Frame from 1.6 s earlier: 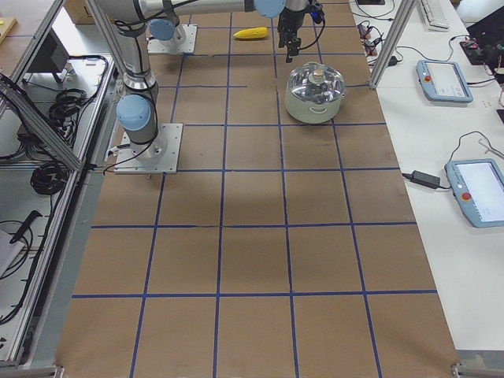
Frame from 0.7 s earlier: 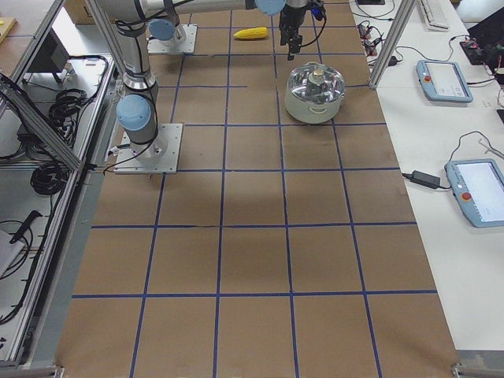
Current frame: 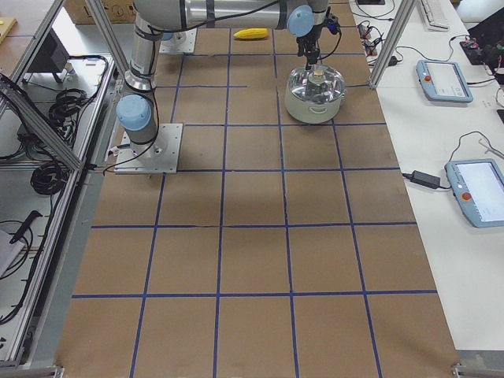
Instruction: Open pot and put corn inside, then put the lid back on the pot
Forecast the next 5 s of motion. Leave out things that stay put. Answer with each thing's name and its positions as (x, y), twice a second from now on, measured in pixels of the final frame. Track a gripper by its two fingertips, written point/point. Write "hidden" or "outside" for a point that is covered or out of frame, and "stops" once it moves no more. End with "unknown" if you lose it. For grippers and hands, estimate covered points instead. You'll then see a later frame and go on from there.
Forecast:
glass pot lid: (316, 83) (316, 83) (316, 83) (316, 83) (315, 77) (314, 71) (307, 68) (301, 65) (294, 62) (291, 64) (289, 66)
robot's left gripper: outside outside outside outside outside outside outside outside/(261, 1) (262, 11)/(261, 19) (257, 25)/(257, 33) (257, 32)/(258, 37)
robot's right gripper: (301, 57)/(308, 70) (309, 65)/(316, 76) (311, 67)/(318, 77) (315, 67)/(321, 77) (315, 70)/(320, 77) (314, 58)/(318, 65) (302, 47)/(307, 56) (293, 46)/(297, 55) stops

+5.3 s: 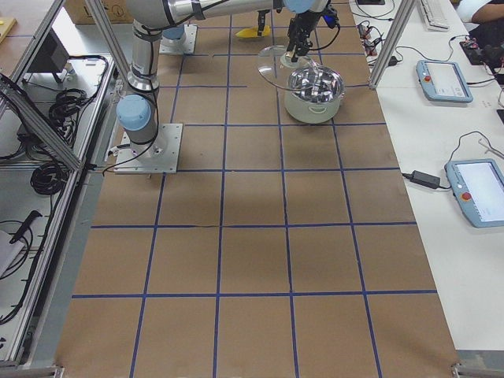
glass pot lid: (287, 68) (285, 70) (282, 72) (282, 73) (283, 74) (284, 75) (285, 75) (297, 75) (309, 76) (317, 79) (317, 80)
yellow corn cob: (253, 32) (268, 34) (283, 38) (298, 51) (312, 64) (317, 78) (318, 93) stops
robot's left gripper: (260, 32)/(260, 36) (274, 32)/(275, 35) (293, 35)/(294, 38) (314, 43)/(315, 46) (325, 60)/(326, 63) (324, 68)/(324, 76) (319, 53)/(321, 64) (309, 28)/(310, 38) (285, 4)/(286, 13) outside outside
robot's right gripper: (289, 53)/(293, 61) (281, 55)/(285, 64) (282, 56)/(286, 64) (282, 56)/(287, 65) (282, 57)/(287, 66) (280, 64)/(285, 72) (283, 62)/(288, 69) (298, 61)/(302, 69) (311, 61)/(317, 68) (318, 65)/(323, 72) (317, 68)/(323, 75)

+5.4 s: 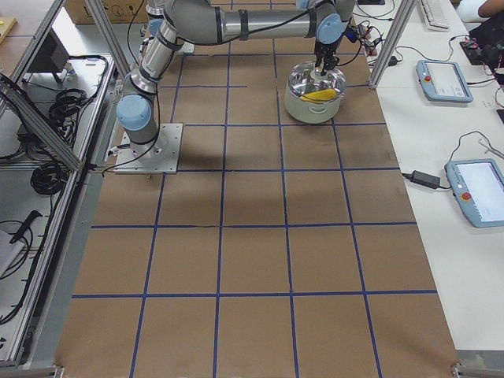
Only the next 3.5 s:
robot's right gripper: (317, 68)/(323, 75) (317, 67)/(322, 75) (316, 68)/(321, 75) (316, 68)/(322, 75) (317, 68)/(323, 75) (318, 65)/(324, 74) (315, 59)/(323, 69) (293, 54)/(301, 66)

